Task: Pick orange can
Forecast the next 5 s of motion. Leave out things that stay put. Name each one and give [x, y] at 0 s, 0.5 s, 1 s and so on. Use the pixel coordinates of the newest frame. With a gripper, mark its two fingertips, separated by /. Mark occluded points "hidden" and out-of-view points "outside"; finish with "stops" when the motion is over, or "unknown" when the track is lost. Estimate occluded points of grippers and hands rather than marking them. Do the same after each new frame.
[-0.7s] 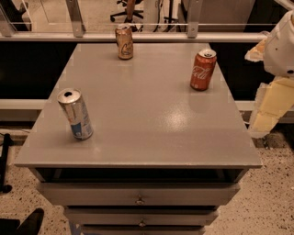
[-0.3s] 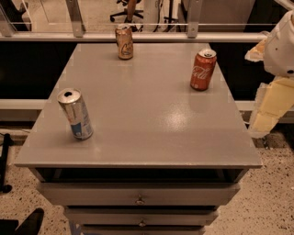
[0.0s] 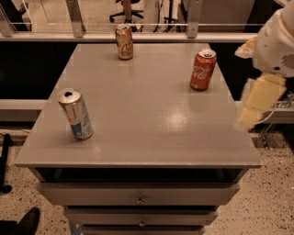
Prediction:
robot gripper: [240, 128]/[236, 54] [199, 103]/[204, 43] [174, 91]/[186, 36] [158, 84]/[173, 32] [141, 76]/[158, 29] [128, 68]/[146, 28] [115, 60]/[134, 27] [106, 53]/[124, 27] [105, 50]/[120, 28] [106, 45]/[117, 30] [111, 41]/[119, 32]

